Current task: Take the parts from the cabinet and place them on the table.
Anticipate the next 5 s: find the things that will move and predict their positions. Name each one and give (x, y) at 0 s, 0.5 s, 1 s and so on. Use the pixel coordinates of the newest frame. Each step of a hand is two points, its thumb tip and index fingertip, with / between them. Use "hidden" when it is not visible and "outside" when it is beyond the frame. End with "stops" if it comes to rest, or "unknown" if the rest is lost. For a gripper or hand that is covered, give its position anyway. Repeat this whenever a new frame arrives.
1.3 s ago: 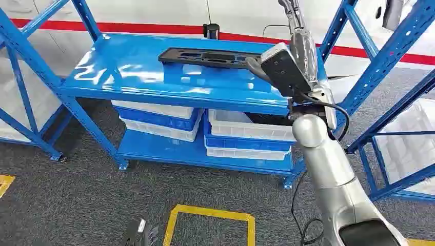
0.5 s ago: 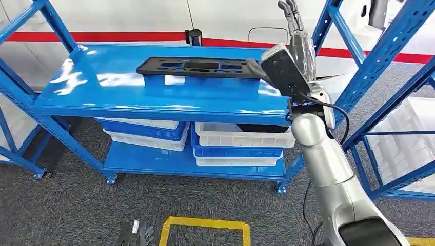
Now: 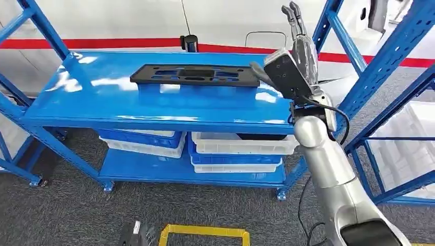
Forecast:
black plastic license plate holder: (195, 75) (197, 87) (198, 98) (200, 109) (202, 109) (204, 109) (204, 109) (204, 109) (208, 110) (207, 105) (200, 97)
right robot hand: (252, 64)/(283, 8) (255, 69)/(287, 14) (258, 73)/(290, 20) (261, 78)/(293, 26) (247, 95)/(272, 42) (231, 114)/(246, 61) (202, 139)/(200, 95) (208, 136)/(205, 101) (230, 127)/(231, 104) (243, 126)/(243, 105) (251, 128)/(251, 100)

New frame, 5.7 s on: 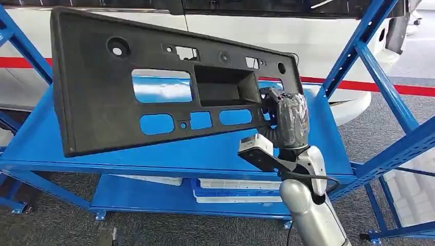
black plastic license plate holder: (190, 86) (200, 102) (210, 119) (201, 128) (211, 124) (192, 125) (189, 102) (191, 71) (193, 41) (214, 26) (204, 19)
right robot hand: (262, 129)/(262, 92) (275, 133)/(276, 97) (288, 138)/(291, 102) (293, 139)/(295, 104) (293, 136)/(296, 101) (283, 133)/(283, 101) (268, 119)/(270, 92) (254, 102)/(257, 80) (239, 85)/(244, 69) (249, 73)/(252, 59) (239, 61)/(243, 46)
left robot hand: outside outside outside outside outside outside outside outside (135, 245)/(142, 239) (139, 245)/(145, 240) (141, 240)/(156, 239)

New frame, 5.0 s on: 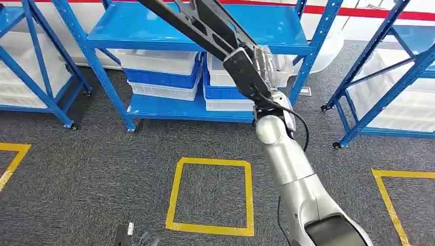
black plastic license plate holder: (204, 19) (217, 15) (233, 22) (248, 29) (257, 33) (258, 34) (251, 33) (236, 31) (199, 31) (157, 31) (122, 30)
right robot hand: (239, 61)/(243, 46) (249, 54)/(254, 38) (261, 67)/(268, 50) (274, 80)/(283, 61) (281, 85)/(291, 65) (281, 86)/(292, 66) (277, 88)/(288, 67) (260, 85)/(271, 65) (225, 80)/(235, 59) (188, 81)/(195, 58) (156, 81)/(162, 56)
left robot hand: (141, 240)/(156, 239) (150, 238)/(167, 240) (150, 241)/(162, 238) (150, 243)/(158, 236) (150, 242)/(161, 236) (148, 242)/(158, 234) (145, 245)/(151, 238) (143, 245)/(152, 238) outside outside outside

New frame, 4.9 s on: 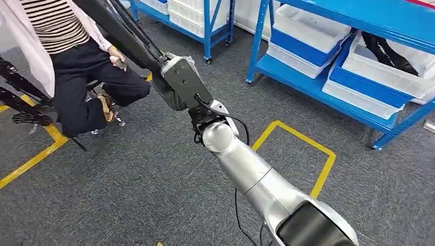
black plastic license plate holder: (124, 31) (114, 29) (106, 28) (122, 24) (142, 22) (186, 14) (229, 16) (257, 21) (273, 24) (279, 29) (268, 33)
right robot hand: (158, 82)/(163, 57) (150, 80)/(156, 54) (147, 78)/(154, 53) (148, 69)/(156, 44) (161, 60)/(172, 35) (195, 48)/(206, 24) (235, 51)/(246, 28) (263, 60)/(275, 37) (277, 63)/(291, 39) (281, 67)/(296, 43) (276, 77)/(291, 56)

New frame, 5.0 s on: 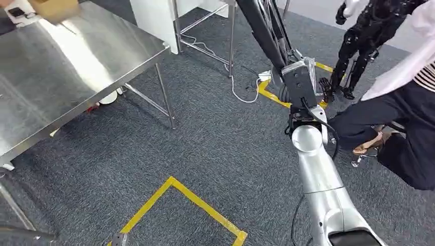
black plastic license plate holder: (268, 33) (262, 33) (257, 33) (249, 26) (242, 21) (246, 23) (269, 29) (273, 30) (272, 30) (274, 32) (275, 32)
right robot hand: (276, 77)/(291, 56) (272, 76)/(287, 55) (269, 75)/(282, 55) (263, 68)/(276, 48) (257, 61)/(269, 41) (260, 64)/(272, 44) (282, 73)/(295, 53) (287, 74)/(300, 54) (287, 74)/(300, 54) (290, 76)/(303, 57) (290, 75)/(304, 55)

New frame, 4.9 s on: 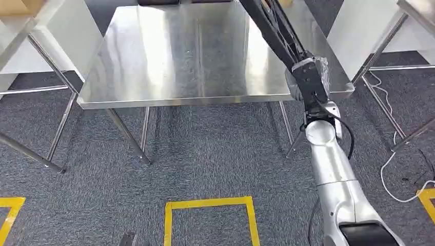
black plastic license plate holder: (275, 31) (276, 32) (277, 34) (286, 37) (295, 43) (300, 64) (304, 87) (307, 105) (309, 117) (309, 122) (310, 114)
right robot hand: (290, 75)/(303, 54) (292, 77)/(306, 57) (295, 79)/(309, 59) (305, 84)/(318, 66) (313, 87)/(326, 69) (318, 98)/(327, 81) (323, 111)/(326, 94) (324, 123)/(327, 108) (325, 134)/(328, 119) (324, 136)/(335, 114) (324, 134)/(336, 109)

